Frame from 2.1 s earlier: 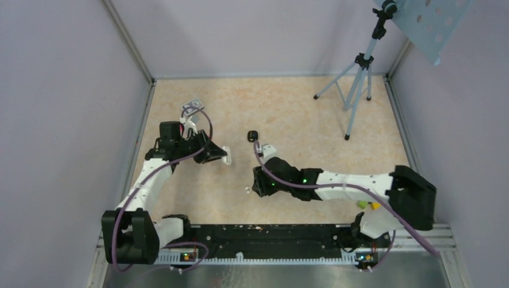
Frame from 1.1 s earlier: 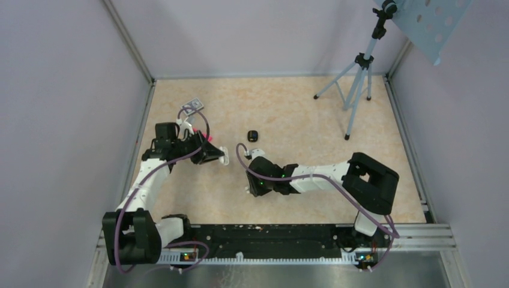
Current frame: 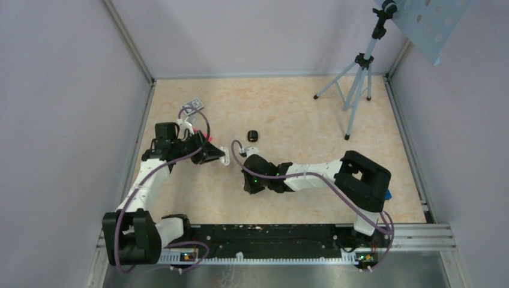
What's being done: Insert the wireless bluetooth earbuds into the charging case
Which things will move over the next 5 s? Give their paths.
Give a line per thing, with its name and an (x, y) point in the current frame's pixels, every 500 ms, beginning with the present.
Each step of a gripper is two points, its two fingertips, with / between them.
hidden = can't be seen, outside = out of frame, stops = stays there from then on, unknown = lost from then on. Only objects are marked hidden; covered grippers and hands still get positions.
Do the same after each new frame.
white charging case: (225, 156) (240, 164) (258, 156) (262, 166) stops
robot's left gripper: (222, 156)/(224, 153) (241, 169)/(243, 167) (259, 153)/(261, 153) (260, 163)/(262, 163) stops
robot's right gripper: (246, 187)/(246, 187) (273, 164)/(273, 164) (278, 173)/(278, 172) (274, 167)/(274, 167) (272, 164)/(272, 164) (269, 165)/(269, 165) stops

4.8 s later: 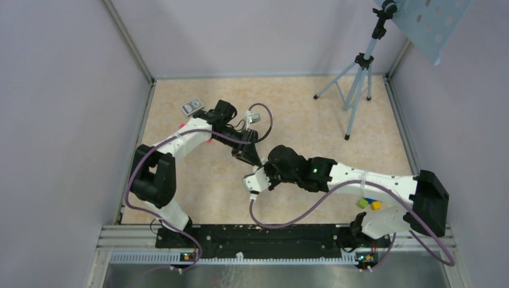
robot's right gripper: (267, 163)/(267, 163) (267, 164)/(267, 164) (268, 164)/(268, 164) (268, 165)/(268, 165) (268, 168)/(268, 168) (268, 168)/(268, 167) (268, 170)/(266, 166) (267, 174)/(263, 161) (270, 172)/(271, 150) (273, 161)/(291, 142) (275, 157)/(295, 148)

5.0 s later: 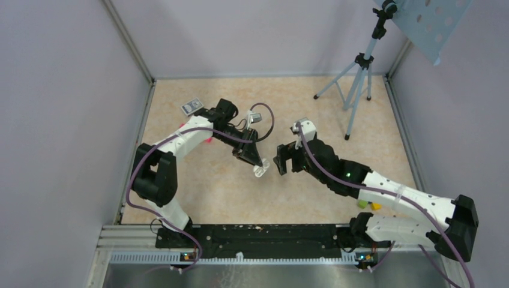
white charging case: (262, 167) (262, 166) (262, 166) (262, 166) (262, 166) (263, 166) (274, 162) (300, 153) (307, 149) stops
white earbud: (259, 170) (259, 170) (259, 170) (259, 170) (259, 170) (260, 170) (272, 166) (298, 156) hidden hidden hidden
robot's left gripper: (260, 165)/(262, 165) (260, 164)/(262, 164) (260, 164)/(262, 164) (260, 164)/(262, 164) (260, 165)/(262, 164) (261, 164)/(263, 164) (272, 160)/(274, 159) (297, 151)/(300, 151) (306, 148)/(309, 147) (295, 142)/(310, 140) (233, 125)/(256, 128)
robot's right gripper: (275, 158)/(295, 148) (274, 163)/(294, 154) (272, 165)/(291, 155) (270, 164)/(288, 154) (269, 164)/(287, 154) (280, 160)/(300, 152) (297, 161)/(317, 161) (322, 147)/(344, 151) (330, 151)/(353, 156) (326, 153)/(351, 156) (313, 155)/(338, 156)

